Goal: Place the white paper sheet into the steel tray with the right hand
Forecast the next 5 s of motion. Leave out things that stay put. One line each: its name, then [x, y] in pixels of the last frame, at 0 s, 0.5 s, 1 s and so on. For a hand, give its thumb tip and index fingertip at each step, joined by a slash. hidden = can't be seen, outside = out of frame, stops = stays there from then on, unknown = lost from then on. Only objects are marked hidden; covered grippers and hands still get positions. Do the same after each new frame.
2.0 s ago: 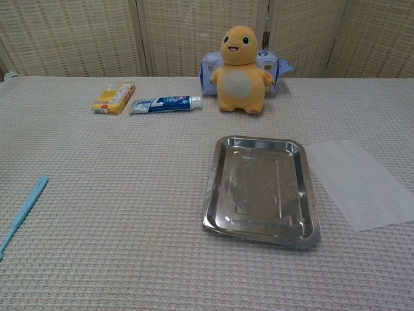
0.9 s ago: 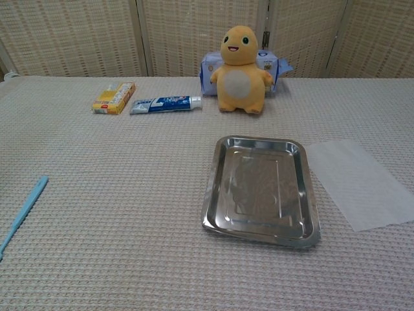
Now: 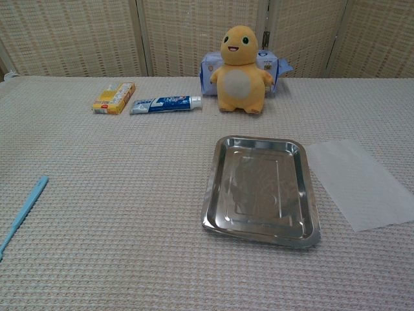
white paper sheet: [360, 183] [360, 183] [360, 183] [360, 182] [358, 181] [357, 179] [358, 175] [369, 149] [369, 103] [337, 60] [273, 78]
right robot hand: outside [413, 227]/[403, 201] [413, 228]/[397, 204] [412, 222]/[391, 200] [408, 215]/[384, 195] [402, 207]/[385, 192] [399, 188]/[395, 186] [413, 137]/[408, 137] [397, 73]/[393, 70] [349, 24]/[348, 17] [285, 50]/[281, 34]

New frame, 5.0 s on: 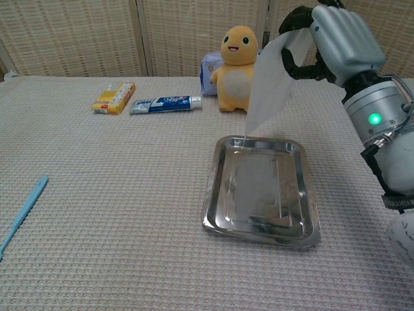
white paper sheet: [273, 78] [259, 155] [281, 183] [292, 182] [299, 185] [292, 196] [280, 199] [268, 181] [268, 187] [266, 184] [261, 186]
right robot hand: [285, 50]/[281, 34] [281, 135]/[272, 133] [320, 181]/[303, 171] [334, 181]/[318, 172] [347, 194]/[321, 170] [341, 213]/[302, 162] [316, 231]/[270, 175] [283, 211]/[242, 164] [287, 226]/[241, 176] [283, 222]/[240, 170] [276, 229]/[233, 178]

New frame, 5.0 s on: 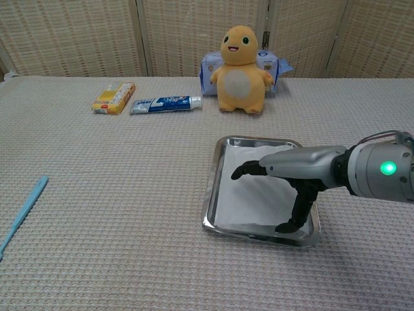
white paper sheet: [261, 186] [261, 186] [261, 186] [261, 186] [260, 185] [254, 183] [253, 183] [252, 182] stops
right robot hand: [276, 229]/[233, 178] [292, 205]/[243, 149] [315, 181]/[267, 141] [347, 204]/[301, 175] [353, 227]/[309, 202] [345, 227]/[302, 204] [339, 220]/[297, 192] [329, 221]/[290, 193] [324, 213]/[287, 184] [339, 181]/[298, 148] outside

